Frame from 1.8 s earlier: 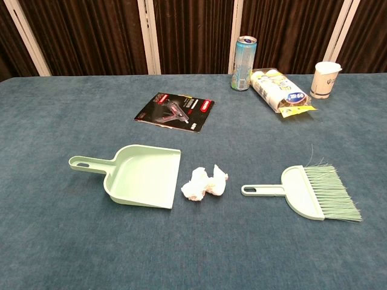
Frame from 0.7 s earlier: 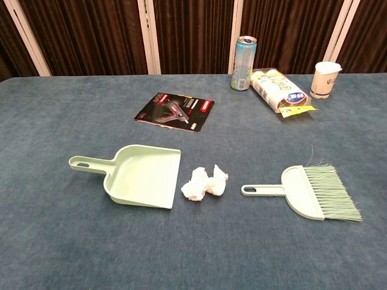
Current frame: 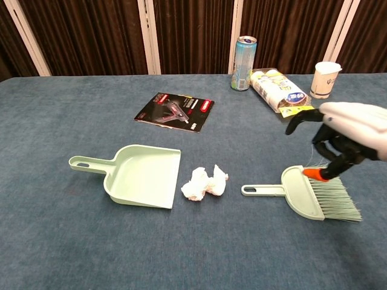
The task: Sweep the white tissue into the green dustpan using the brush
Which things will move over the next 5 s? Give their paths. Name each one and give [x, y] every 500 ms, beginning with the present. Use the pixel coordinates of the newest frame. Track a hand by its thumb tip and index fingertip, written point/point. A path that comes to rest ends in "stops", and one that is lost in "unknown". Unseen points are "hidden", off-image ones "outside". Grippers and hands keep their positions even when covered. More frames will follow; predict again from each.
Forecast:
green hand brush: [308, 193] [308, 193] [308, 193] [308, 193] [311, 194] [294, 187] [268, 162] [263, 146] [265, 142] [268, 141] [273, 140]
left robot hand: outside outside outside outside outside outside outside outside [11, 153]/[40, 118] [57, 170]/[75, 143] [75, 175]/[88, 153]
right robot hand: [304, 172]/[288, 133] [284, 190]/[273, 160] [271, 198]/[264, 169] [270, 201]/[265, 176] [277, 198]/[276, 185] [265, 184]/[264, 171] [252, 149]/[252, 135] [254, 130]/[253, 119] [260, 126]/[259, 115] [267, 123]/[264, 112] [272, 123]/[270, 112]

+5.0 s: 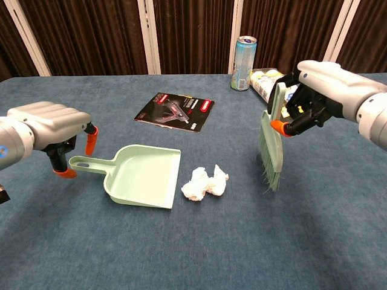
green hand brush: [273, 140] [274, 140] [275, 146] [270, 157] [234, 175] [193, 171] [198, 151] [228, 178] [187, 184] [169, 163] [198, 152]
green dustpan: [137, 176] [139, 179] [140, 179] [145, 181] [156, 185] [163, 186] [164, 186] [165, 187] [169, 189] stops
crumpled white tissue: [204, 184] [204, 184] [204, 184] [205, 184] [194, 187] [173, 192] [160, 192] stops
left robot hand: [75, 175]/[88, 153] [88, 175]/[96, 161] [88, 174]/[96, 159] [93, 175]/[100, 160] [105, 179]/[113, 165] [112, 181]/[120, 167] [113, 180]/[120, 166] [114, 181]/[121, 167] [118, 183]/[125, 169] stops
right robot hand: [272, 123]/[270, 112] [273, 123]/[271, 112] [274, 129]/[272, 118] [266, 142]/[264, 130] [222, 158]/[223, 145] [178, 150]/[182, 137] [187, 131]/[190, 120] [217, 158]/[217, 147] [174, 160]/[176, 149] [160, 133]/[165, 125] [191, 128]/[195, 118]

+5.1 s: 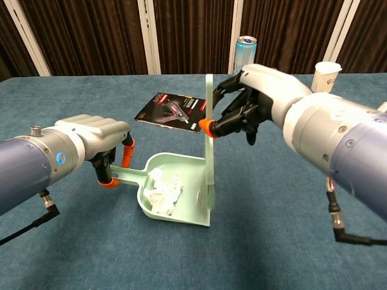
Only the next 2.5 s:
green hand brush: [209, 147] [239, 107] [274, 92] [334, 130] [293, 156] [293, 156]
left robot hand: [118, 182]/[124, 168] [113, 185]/[135, 134] [100, 167]/[125, 103] [58, 157]/[87, 85] [28, 163]/[61, 83] outside
right robot hand: [201, 123]/[206, 113] [235, 88]/[237, 79] [276, 69]/[281, 63] [347, 60]/[346, 48] [374, 80]/[369, 33] outside

